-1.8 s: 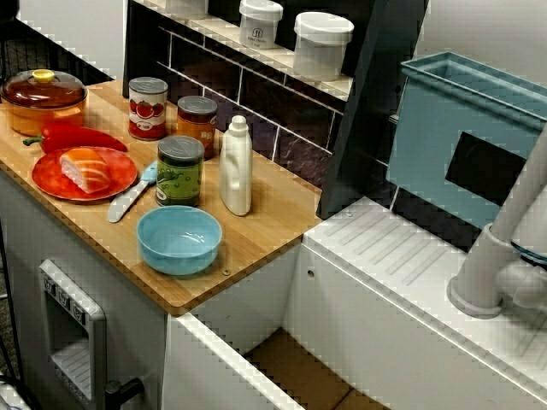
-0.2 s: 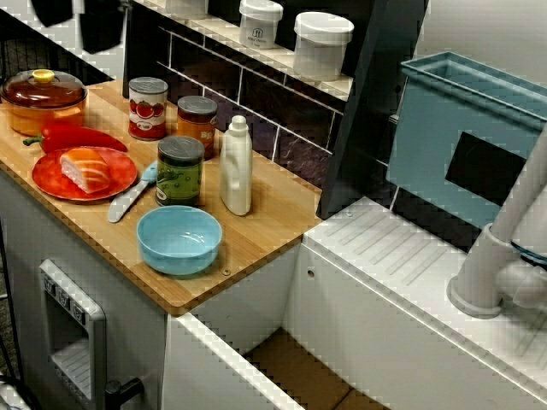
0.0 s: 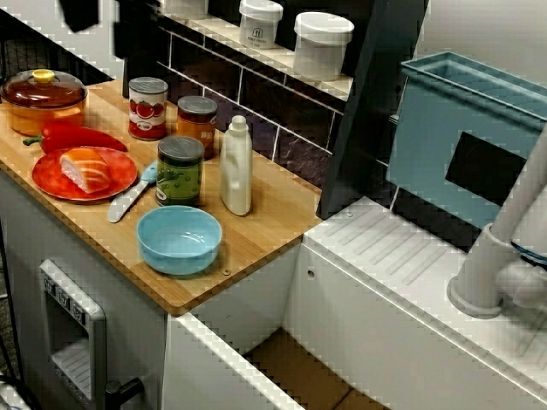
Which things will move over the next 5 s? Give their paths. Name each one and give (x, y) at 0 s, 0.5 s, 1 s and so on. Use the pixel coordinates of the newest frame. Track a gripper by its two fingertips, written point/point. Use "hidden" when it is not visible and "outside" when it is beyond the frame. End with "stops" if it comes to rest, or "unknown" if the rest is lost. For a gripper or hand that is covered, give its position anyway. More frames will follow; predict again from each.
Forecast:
black robot gripper: (80, 29)/(133, 58) (141, 57)/(192, 82) (202, 85)/(251, 107) (217, 103)/(272, 120) (220, 120)/(280, 131) (201, 127)/(260, 135) (212, 130)/(269, 136) (224, 132)/(279, 136) (228, 136)/(281, 139) (221, 141)/(273, 143) (214, 146)/(265, 148)

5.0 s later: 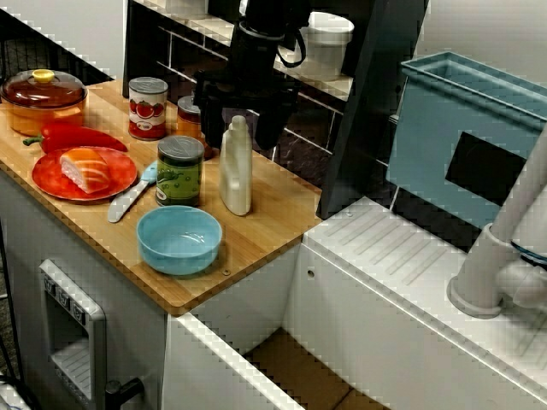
white plastic bottle: (236, 168) (232, 168) (229, 168) (227, 168) (225, 168) (229, 154) (236, 131) (236, 102) (232, 69) (227, 44) (221, 24)
black robot gripper: (214, 146)/(265, 148) (208, 150)/(258, 153) (203, 155)/(251, 158) (204, 155)/(249, 159) (208, 153)/(249, 157) (213, 138)/(252, 141) (217, 114)/(258, 115) (213, 83)/(257, 84) (205, 49)/(252, 50) outside outside

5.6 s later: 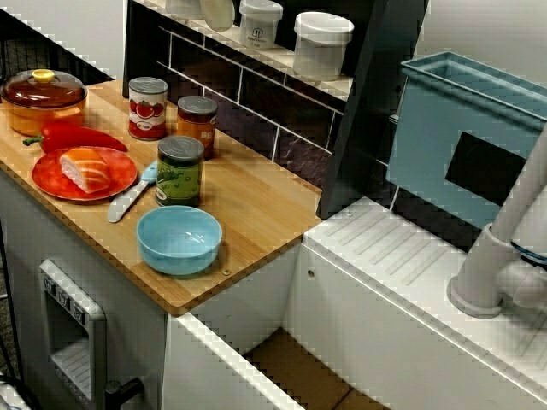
white plastic bottle: (215, 0) (201, 0) (203, 0) (208, 0) (218, 0) (224, 0) (226, 0) (225, 0) stops

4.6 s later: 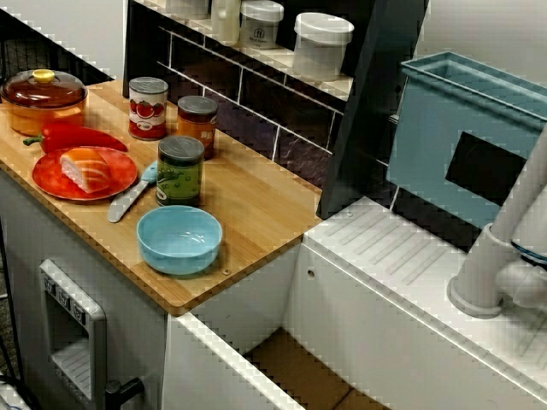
white plastic bottle: (227, 0) (219, 0) (206, 0) (189, 0) (166, 0) (197, 27) (228, 55) (247, 80) (258, 104) (263, 124) (252, 133)
large white lidded tub: (321, 45) (321, 45) (321, 45) (321, 45) (321, 45) (321, 45) (321, 45) (324, 47) (328, 49) stops
black robot gripper: outside outside outside outside outside outside (218, 61)/(266, 65) (225, 76)/(271, 80) (236, 99)/(281, 105) (242, 118)/(285, 125) (231, 125)/(276, 133)

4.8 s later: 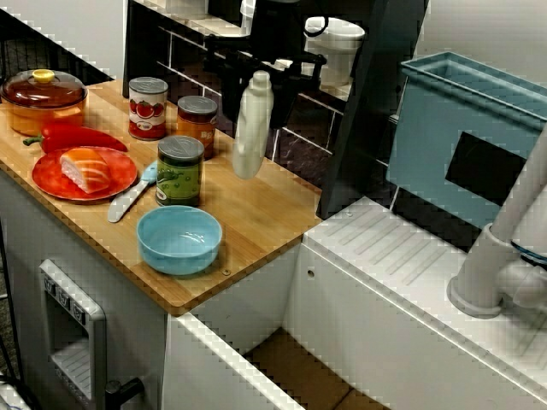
white plastic bottle: (253, 126) (251, 142) (249, 157) (246, 171) (236, 182) (227, 192) (224, 194) (220, 193) stops
black robot gripper: (232, 119)/(277, 127) (230, 134)/(275, 143) (229, 150)/(273, 158) (226, 163)/(270, 171) (215, 167)/(263, 176) (203, 170)/(256, 182) (196, 169)/(253, 183) (188, 148)/(247, 160) (173, 117)/(238, 129) (157, 88)/(228, 100) (133, 79)/(203, 88)

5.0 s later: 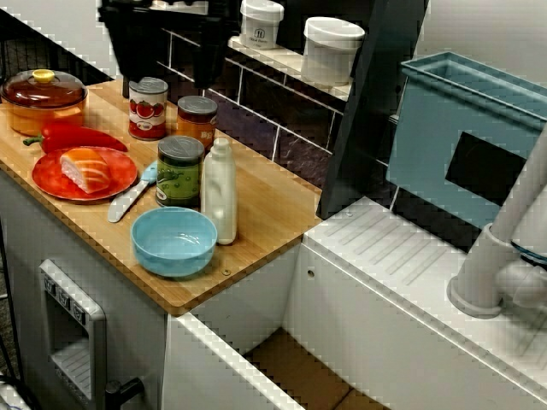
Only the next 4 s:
black robot gripper: (133, 79)/(203, 88) (113, 96)/(180, 107) (92, 126)/(157, 140) (92, 138)/(158, 155) (93, 141)/(159, 159) (96, 154)/(159, 172) (99, 175)/(161, 191) (102, 195)/(164, 208) (105, 215)/(167, 225)

